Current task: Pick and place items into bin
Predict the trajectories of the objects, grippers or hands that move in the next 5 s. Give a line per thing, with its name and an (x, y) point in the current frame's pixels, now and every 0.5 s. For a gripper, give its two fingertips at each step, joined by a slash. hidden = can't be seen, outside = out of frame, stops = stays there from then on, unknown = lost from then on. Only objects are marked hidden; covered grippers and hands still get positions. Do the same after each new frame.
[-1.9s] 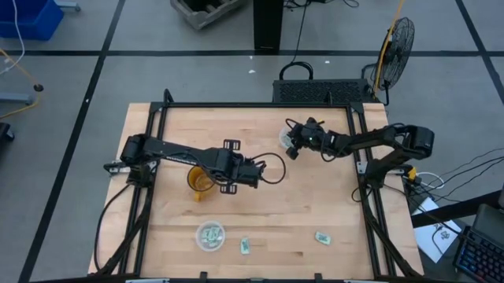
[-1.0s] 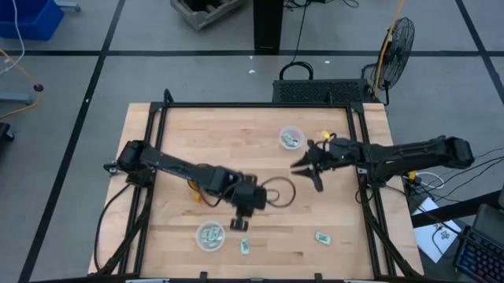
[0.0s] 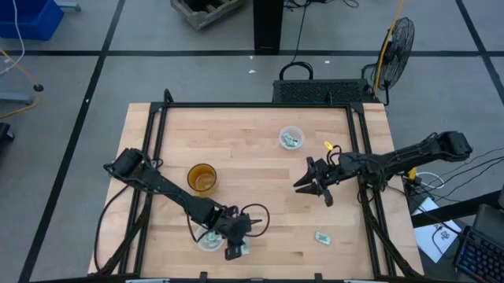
small green packet: (245, 246) (245, 246) (245, 247) (243, 248) hidden hidden hidden hidden (211, 235) stops
robot's left gripper: (244, 235)/(245, 244) (247, 230)/(248, 240) (246, 237)/(245, 247) (242, 244)/(242, 246) (234, 239)/(234, 240) (211, 231)/(211, 234) (217, 228)/(217, 233) (236, 223)/(237, 230) (245, 206)/(245, 213) (248, 195)/(248, 202) (249, 193)/(248, 200)
robot's right gripper: (296, 190)/(294, 186) (306, 192)/(303, 189) (307, 191)/(304, 187) (307, 191)/(304, 187) (306, 191)/(304, 187) (305, 192)/(303, 188) (303, 194)/(301, 190) (296, 201)/(295, 196) (315, 232)/(316, 227) (317, 236)/(319, 232) (316, 236)/(316, 236)

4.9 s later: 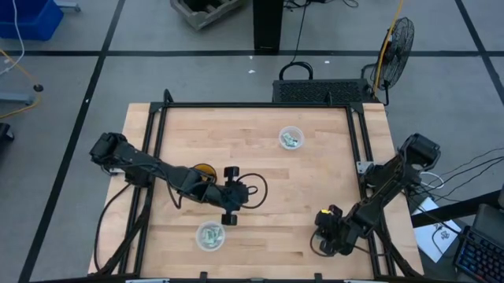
robot's left gripper: (249, 193)/(248, 200) (249, 193)/(249, 200) (253, 187)/(253, 194) (254, 184)/(255, 191) (254, 184)/(255, 190) (255, 181)/(255, 188) (207, 155)/(209, 162) (182, 150)/(182, 156) (196, 162)/(196, 168) (200, 166)/(200, 172) (201, 168)/(201, 174)
robot's right gripper: (317, 235)/(317, 235) (305, 211)/(305, 211) (299, 134)/(299, 134) (291, 131)/(291, 131) (289, 134)/(290, 133) (287, 124)/(290, 121) (329, 145)/(329, 140) (324, 154)/(325, 150) (317, 159)/(317, 155) (315, 162)/(315, 158) (314, 164)/(314, 160)

